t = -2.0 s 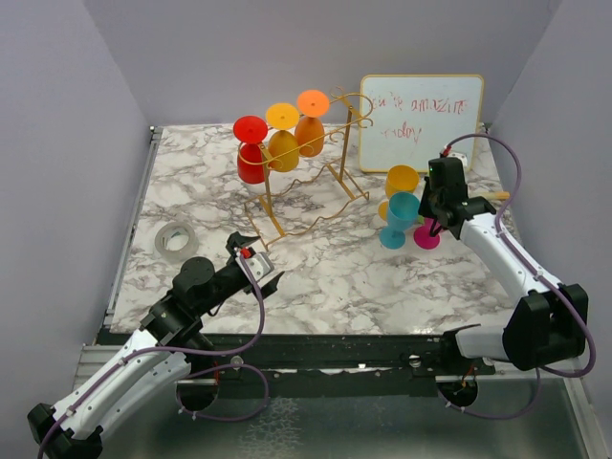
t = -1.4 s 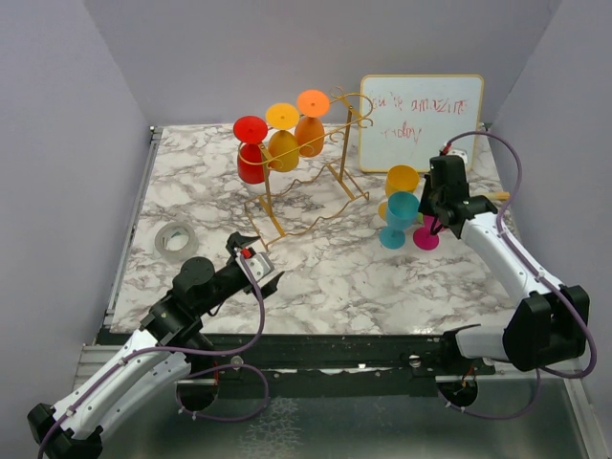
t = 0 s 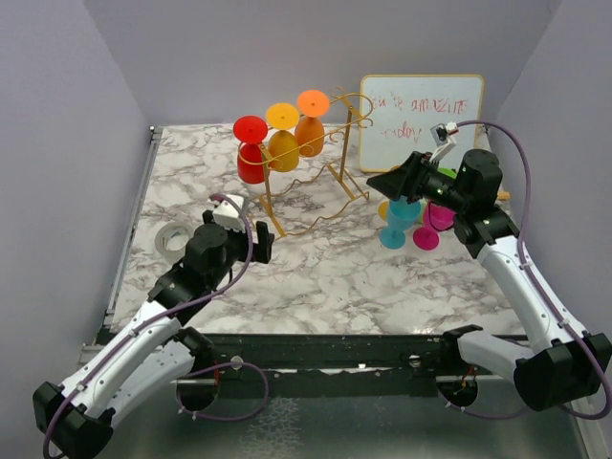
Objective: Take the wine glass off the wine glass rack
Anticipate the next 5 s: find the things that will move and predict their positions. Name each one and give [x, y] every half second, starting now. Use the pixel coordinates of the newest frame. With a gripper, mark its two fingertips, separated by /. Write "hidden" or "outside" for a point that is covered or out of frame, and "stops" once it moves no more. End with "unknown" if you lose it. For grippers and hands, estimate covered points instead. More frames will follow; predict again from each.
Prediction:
red wine glass: [251, 155] [251, 155] [251, 155] [251, 155] [251, 155] [251, 155] [251, 151] [251, 146] [249, 135] [246, 128] [243, 120]
robot's left gripper: [239, 226]/[273, 235] [193, 225]/[226, 215] [184, 163]/[213, 152] [206, 129]/[223, 125] [224, 131]/[233, 127] [234, 130]/[241, 128] [241, 133]/[245, 132] [241, 132]/[244, 131] [241, 131]/[243, 130] [240, 125]/[240, 125] [239, 117]/[239, 117]
robot's right gripper: [369, 180]/[379, 179] [362, 192]/[371, 190] [360, 203]/[373, 198] [362, 209]/[377, 205] stops

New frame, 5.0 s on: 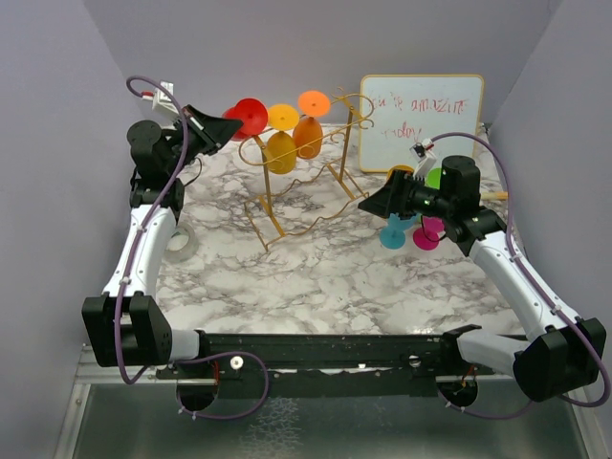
red wine glass: [243, 120] [246, 120] [219, 132] [192, 145] [211, 198] [259, 231] [302, 253] [312, 242] [321, 236] stops
robot's left gripper: [239, 119]/[239, 119] [238, 114]/[238, 114] [229, 115]/[229, 115] [192, 120]/[192, 120] [206, 185]/[206, 185] [250, 222]/[250, 222] [298, 255]/[298, 255] [313, 253]/[313, 253] [315, 249]/[317, 251] [319, 262]/[322, 266] [322, 263]/[323, 265]
robot's right gripper: [360, 204]/[376, 204] [361, 207]/[377, 207] [362, 206]/[378, 207] [361, 205]/[378, 205] [359, 204]/[373, 203] [358, 205]/[370, 203] [338, 226]/[345, 219] [329, 248]/[334, 239] [333, 249]/[333, 249] [335, 250]/[335, 250] [335, 254]/[335, 254]

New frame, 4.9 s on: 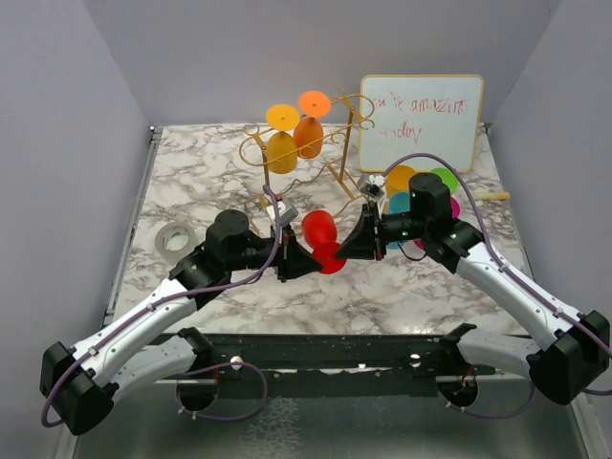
red wine glass: [321, 237] [313, 231] [318, 241] [321, 246] [322, 246] [329, 243] [331, 241] [333, 241] [332, 239] [336, 236] [352, 242]
robot's left gripper: [322, 263]/[323, 264] [316, 270]/[316, 270] [307, 288]/[307, 288] [300, 292]/[300, 292] [300, 291]/[300, 291] [306, 285]/[306, 285] [308, 282]/[308, 282] [307, 281]/[307, 281] [305, 274]/[305, 282] [302, 265]/[304, 285] [286, 239]/[298, 270]
robot's right gripper: [335, 254]/[335, 254] [335, 256]/[337, 244] [341, 220]/[356, 208] [349, 209]/[360, 201] [341, 211]/[344, 197] [341, 222]/[338, 210] [332, 232]/[330, 224] [330, 232]/[330, 232] [331, 230]/[331, 230] [330, 228]/[330, 227] [336, 232]/[337, 232]

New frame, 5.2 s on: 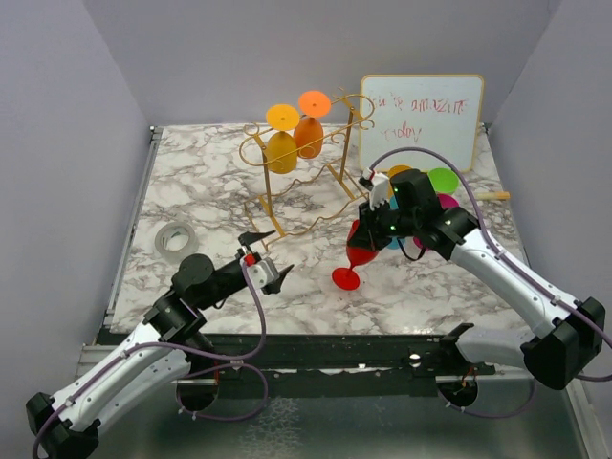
red wine glass: [361, 247] [382, 245] [373, 224] [369, 216] stops
robot's left gripper: [277, 233]/[294, 264] [269, 225]/[291, 259] [266, 225]/[289, 257] [266, 225]/[289, 257] [266, 225]/[289, 257] [265, 224]/[289, 257] [263, 223]/[287, 255] [259, 220]/[284, 251] [252, 217]/[281, 246] [248, 206]/[280, 228] [236, 220]/[270, 229]
robot's right gripper: [350, 242]/[350, 241] [372, 237]/[372, 236] [365, 221]/[365, 220] [358, 215]/[359, 214] [356, 211]/[357, 211] [352, 212]/[355, 211] [353, 211]/[358, 209] [354, 208]/[359, 206] [353, 210]/[360, 207] [340, 195]/[359, 189] [338, 207]/[357, 201]

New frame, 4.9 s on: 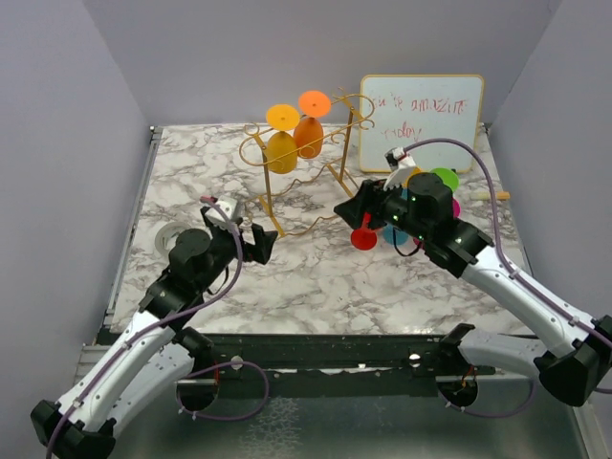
robot's left gripper: [243, 218]/[276, 230] [217, 214]/[251, 212] [189, 167]/[223, 158] [218, 102]/[240, 103] [241, 91]/[260, 95] [267, 106]/[286, 111] [266, 107]/[281, 111] [269, 103]/[276, 105] [265, 102]/[278, 106] [266, 106]/[277, 110] [272, 106]/[275, 108]
robot's right gripper: [336, 207]/[355, 202] [353, 204]/[375, 195] [363, 209]/[388, 198] [360, 212]/[385, 201] [354, 215]/[378, 204] [353, 215]/[377, 204] [350, 216]/[374, 206] stops

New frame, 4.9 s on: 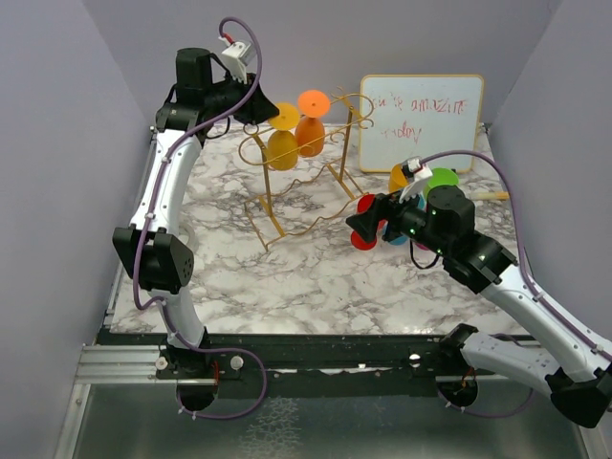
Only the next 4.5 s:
yellow wine glass: [283, 140] [280, 134] [275, 128] [268, 116] [268, 113] [269, 107] [257, 101] [237, 107] [197, 127] [216, 180]
robot's left gripper: [271, 107]/[276, 109] [272, 105]/[274, 106] [273, 104]/[275, 104] [269, 98]/[269, 98] [269, 95]/[269, 95] [263, 89]/[263, 89] [252, 86]/[252, 86] [230, 85]/[230, 85] [185, 110]/[185, 110] [211, 173]/[211, 173]

